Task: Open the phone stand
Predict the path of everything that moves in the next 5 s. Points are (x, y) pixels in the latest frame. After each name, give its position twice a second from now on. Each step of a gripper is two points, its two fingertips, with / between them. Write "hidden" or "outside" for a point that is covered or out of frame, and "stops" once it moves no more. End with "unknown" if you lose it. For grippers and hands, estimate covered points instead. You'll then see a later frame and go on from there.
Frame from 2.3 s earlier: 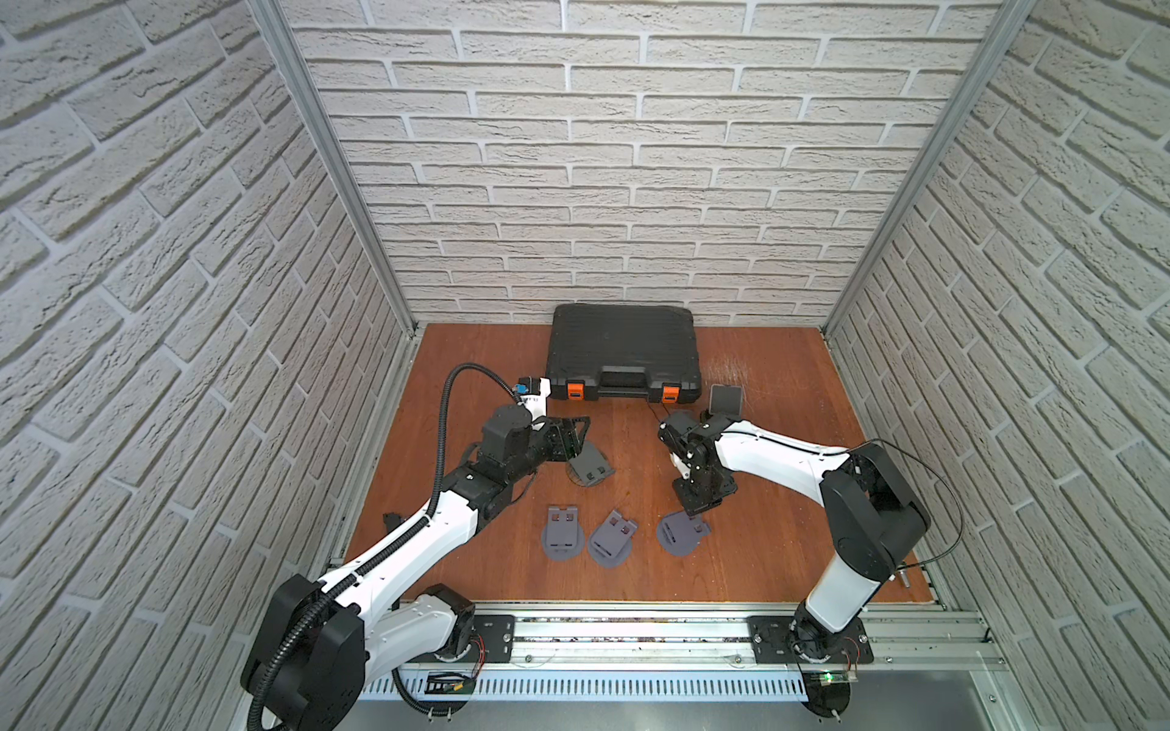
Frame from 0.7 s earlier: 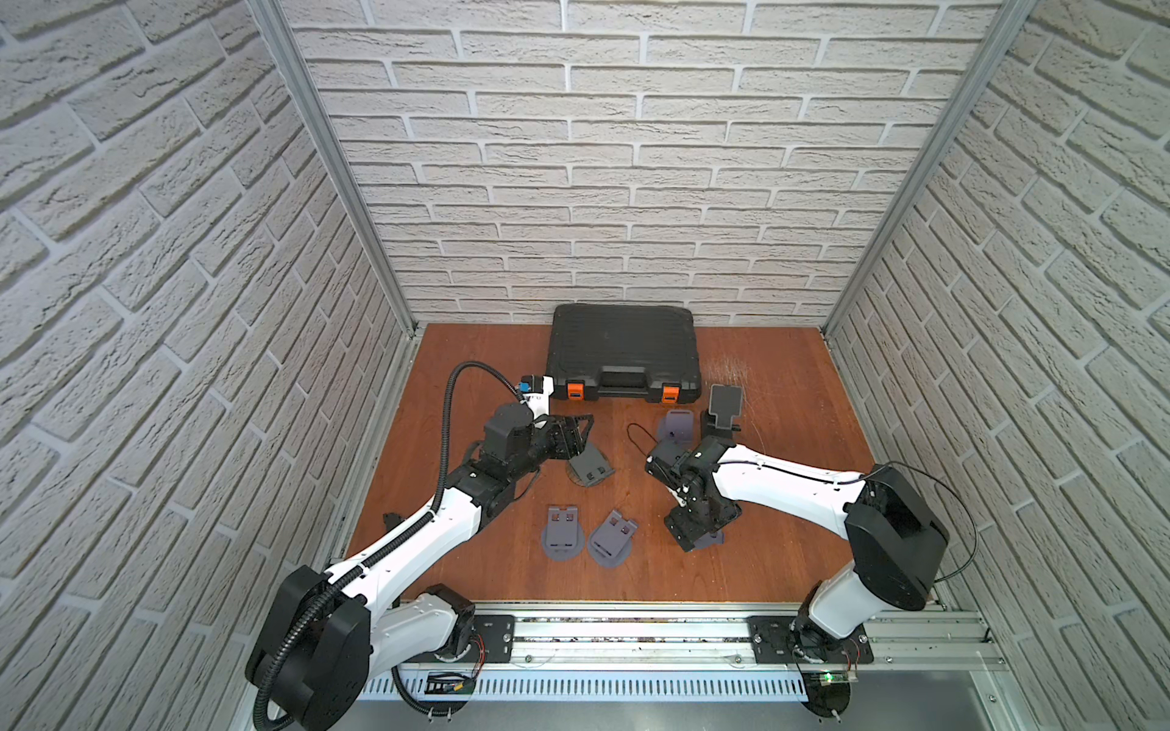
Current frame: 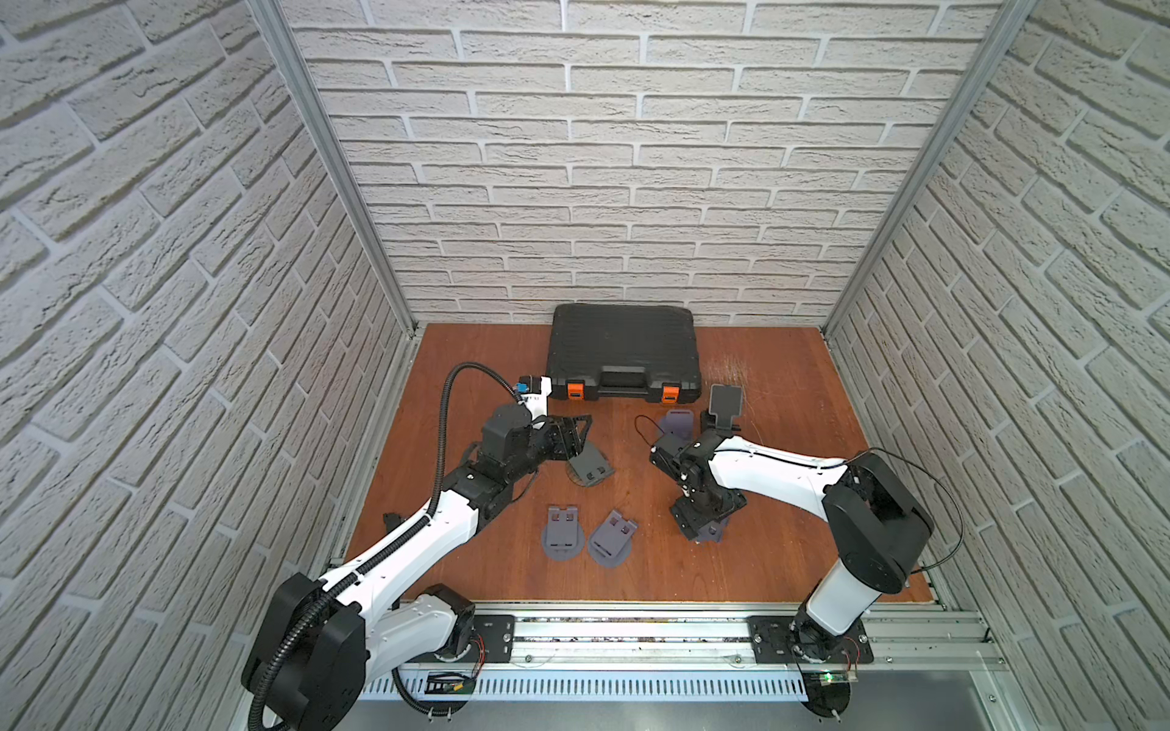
purple-gray folding phone stand: (702, 526) (702, 525) (702, 524) (702, 524) (701, 522) (692, 501) (676, 455) (665, 436) (659, 432) stops
left gripper: (592, 418)/(581, 448) (592, 418)/(581, 448) (593, 418)/(582, 448) (594, 418)/(583, 448) (598, 421)/(587, 450) (619, 436)/(607, 464) (642, 449)/(625, 479) (656, 457)/(636, 487) (657, 457)/(639, 484) (655, 455)/(640, 481) (651, 448)/(639, 470)
right gripper: (689, 537)/(722, 517) (688, 531)/(722, 515) (687, 527)/(722, 514) (687, 528)/(722, 515) (686, 527)/(720, 514) (679, 506)/(708, 493) (666, 467)/(680, 445) (658, 444)/(670, 423) (653, 439)/(668, 419) stops

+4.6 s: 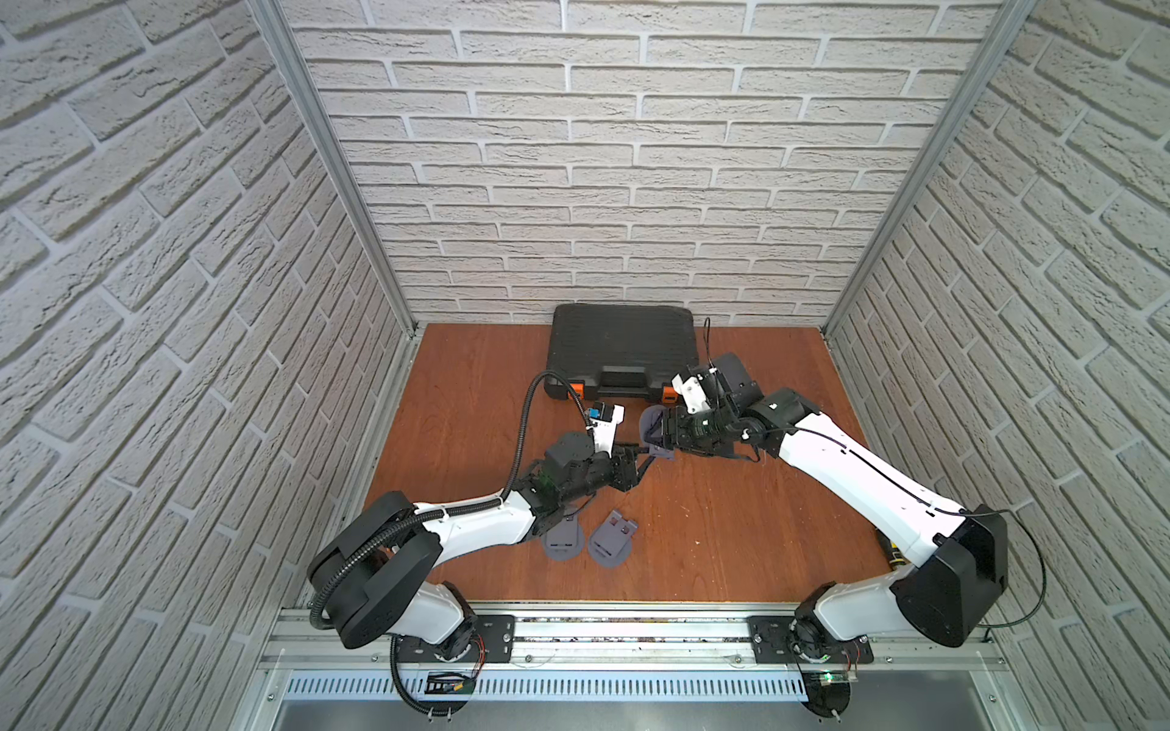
left gripper: (654, 453)/(640, 479) (650, 446)/(639, 467) (645, 439)/(638, 455) (640, 432)/(635, 446) (637, 430)/(632, 443) (635, 431)/(631, 443) (638, 436)/(635, 448) (643, 440)/(641, 455) stops

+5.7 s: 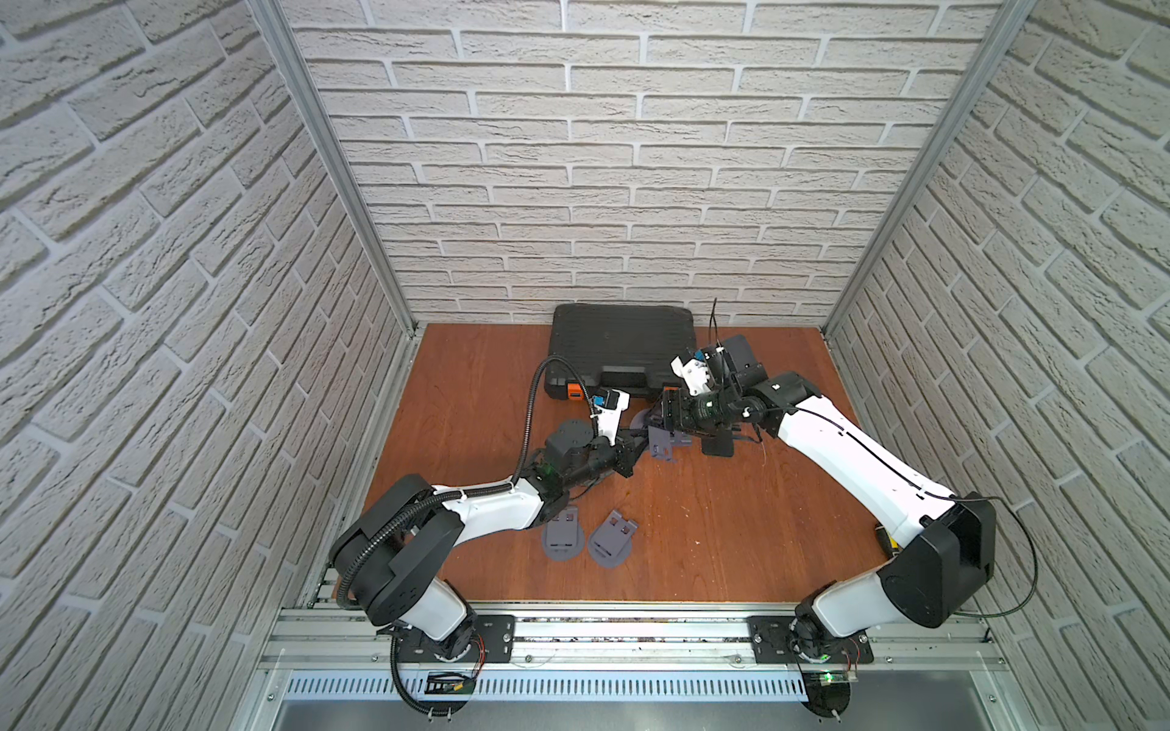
purple-gray folding phone stand: (651, 433) (651, 433) (651, 433) (650, 431) (645, 426) (642, 422) (638, 420) (634, 420) stops
left gripper: (647, 431)/(645, 444) (647, 431)/(645, 444) (647, 431)/(645, 444) (646, 427)/(644, 441) (643, 422)/(642, 435) (640, 417)/(639, 431) (636, 415)/(636, 429) (632, 415)/(632, 429) stops

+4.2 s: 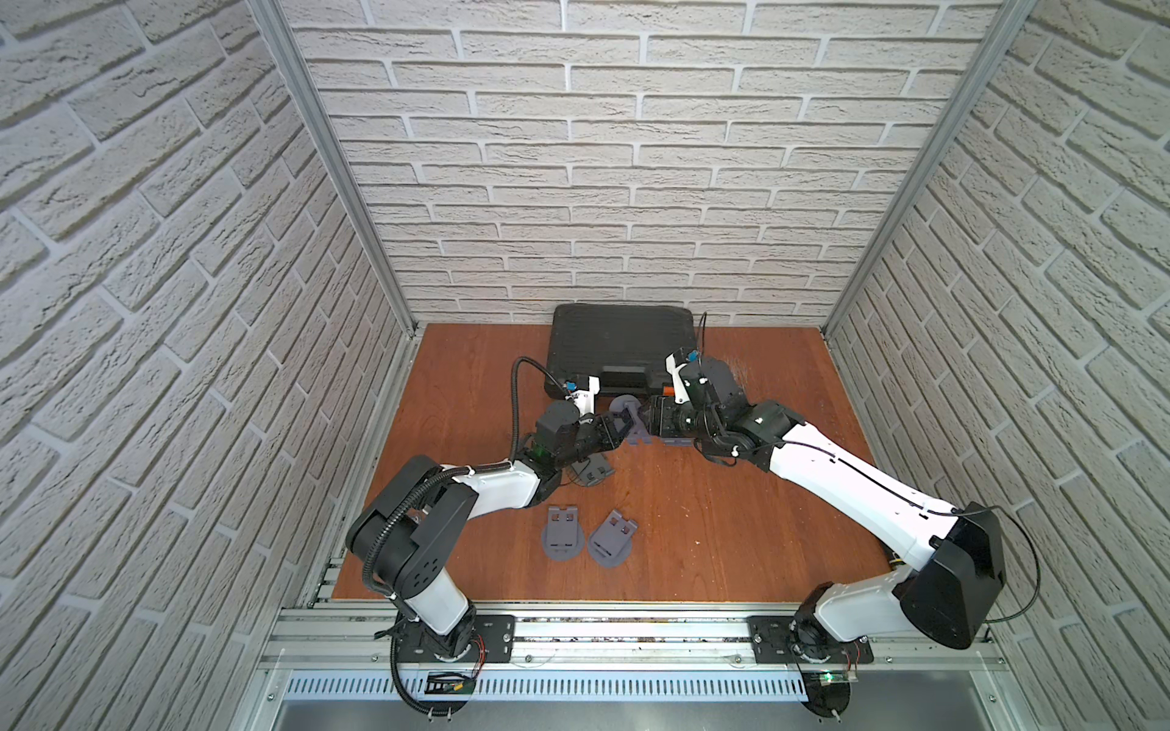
left gripper: (625, 415)/(627, 429) (625, 414)/(627, 428) (624, 411)/(625, 426) (611, 402)/(614, 415) (611, 398)/(614, 413) (611, 400)/(614, 415) (611, 400)/(614, 415) (610, 401)/(616, 416) (608, 402)/(619, 419) (602, 407)/(614, 429) (597, 415)/(594, 442)
right gripper: (649, 431)/(651, 406) (647, 431)/(650, 406) (642, 430)/(646, 404) (630, 429)/(634, 406) (627, 426)/(634, 406) (627, 420)/(631, 396) (625, 417)/(629, 395) (625, 417)/(629, 395) (625, 417)/(629, 395) (626, 420)/(630, 398) (633, 429)/(633, 406)

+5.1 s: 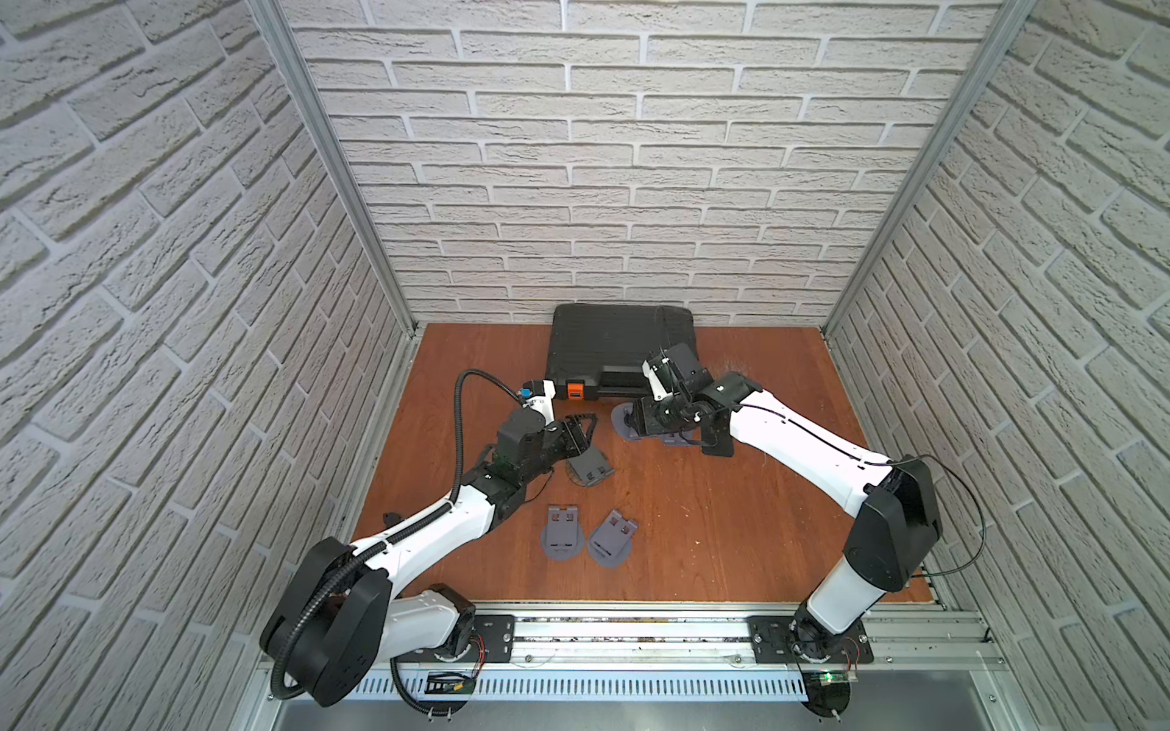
left gripper: (596, 417)/(589, 446) (576, 422)/(569, 453) stops
right gripper: (634, 431)/(634, 408) (633, 436)/(633, 415) (635, 435)/(636, 416) (631, 435)/(637, 419) (633, 435)/(640, 421) (630, 435)/(645, 427) (626, 435)/(653, 433) (623, 435)/(658, 435) (621, 436)/(660, 436) (620, 437)/(662, 437) (630, 445)/(672, 447)

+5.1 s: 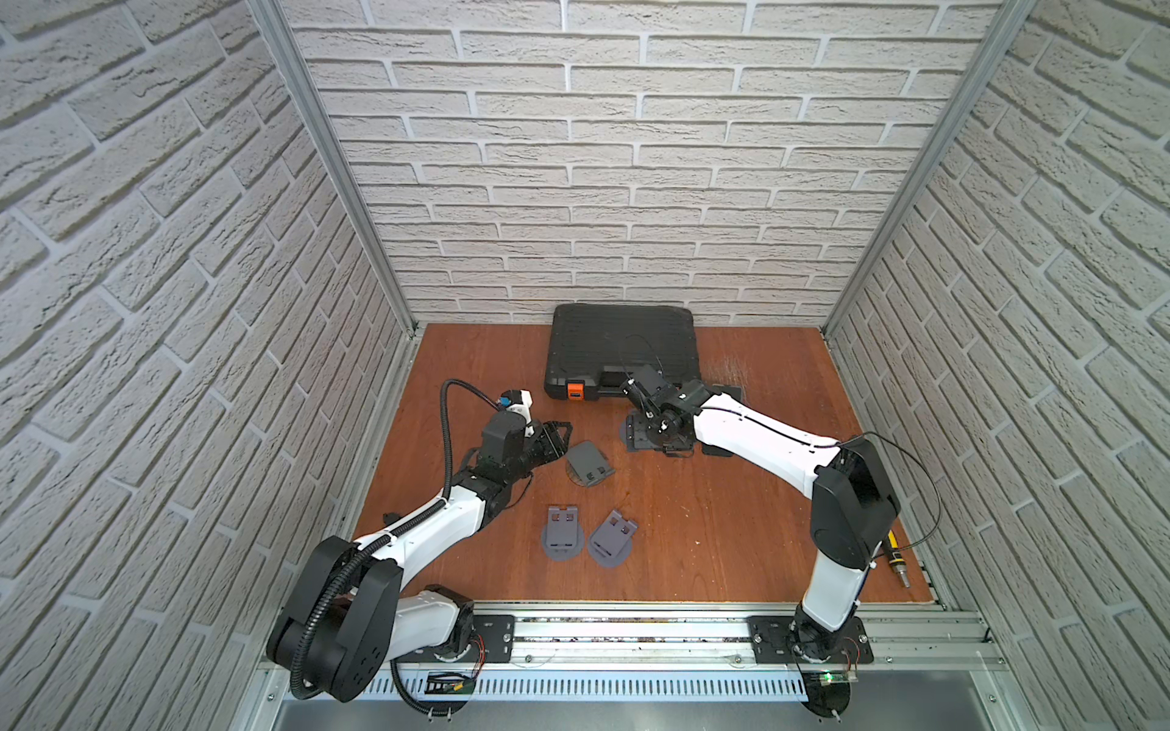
purple-gray folding phone stand: (612, 537) (612, 537) (612, 537) (612, 538) (613, 539) (616, 538) (632, 530) (667, 521) stops
right gripper: (631, 446)/(673, 448) (636, 475)/(682, 475) (622, 517)/(648, 510) (617, 523)/(635, 517) (614, 520)/(631, 517) (618, 519)/(634, 515) (638, 516)/(653, 514) (668, 511)/(687, 513) (662, 515)/(695, 512) (654, 541)/(694, 519) (654, 534)/(689, 512)

